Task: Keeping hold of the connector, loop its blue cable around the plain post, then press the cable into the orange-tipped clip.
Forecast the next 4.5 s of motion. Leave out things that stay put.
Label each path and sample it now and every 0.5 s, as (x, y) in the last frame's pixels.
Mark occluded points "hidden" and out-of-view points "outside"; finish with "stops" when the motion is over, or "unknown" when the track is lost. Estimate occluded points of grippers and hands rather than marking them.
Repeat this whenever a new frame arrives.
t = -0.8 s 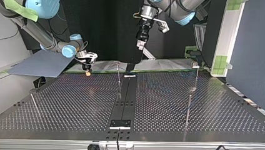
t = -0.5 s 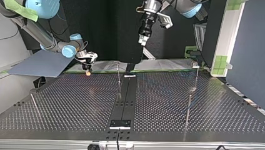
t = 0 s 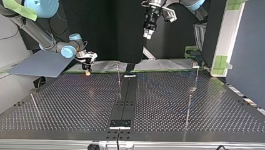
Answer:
blue cable with connector: (161, 86) (158, 85) (156, 83) (154, 81) (152, 79) stops
robot's left gripper: (147, 37) (151, 29) (149, 29) (147, 33) stops
robot's right gripper: (89, 72) (82, 75) (69, 80) (65, 81) (69, 80) stops

